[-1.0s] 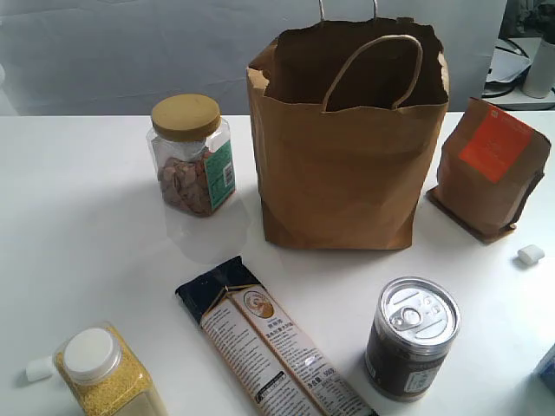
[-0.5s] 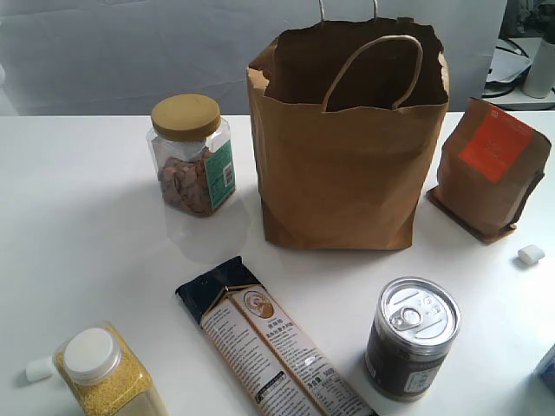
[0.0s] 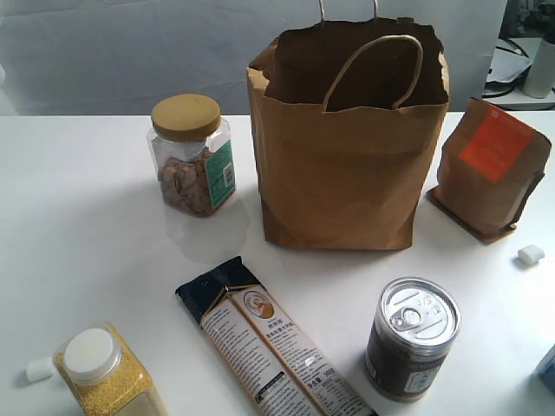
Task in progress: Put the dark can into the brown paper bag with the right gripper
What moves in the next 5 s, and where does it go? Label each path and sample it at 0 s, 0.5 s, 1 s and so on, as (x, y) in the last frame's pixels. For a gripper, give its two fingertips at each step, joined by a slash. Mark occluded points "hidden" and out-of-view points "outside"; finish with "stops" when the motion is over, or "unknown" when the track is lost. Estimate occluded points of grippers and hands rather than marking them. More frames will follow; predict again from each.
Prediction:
dark can with silver lid: (412, 339) (412, 339) (412, 339) (412, 339) (409, 332) (404, 319) (404, 275) (403, 17) (380, 3) hidden hidden
robot's right gripper: outside outside (540, 138)/(540, 138) (381, 242)/(494, 231) (350, 314)/(450, 303) (366, 347)/(436, 338) (365, 290)/(440, 284) outside outside (331, 97)/(391, 78) (318, 89)/(393, 61)

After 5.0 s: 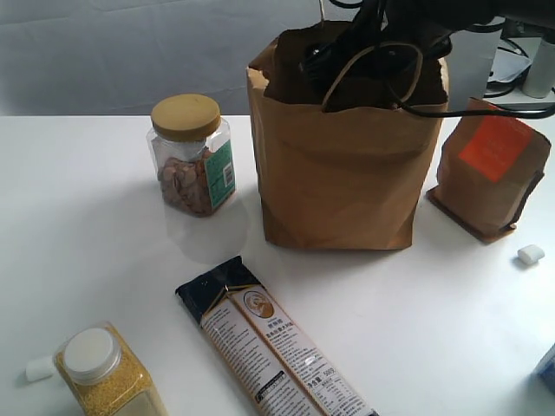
robot's right gripper: (318, 89)/(393, 61) (365, 0)/outside outside outside outside outside outside outside stops

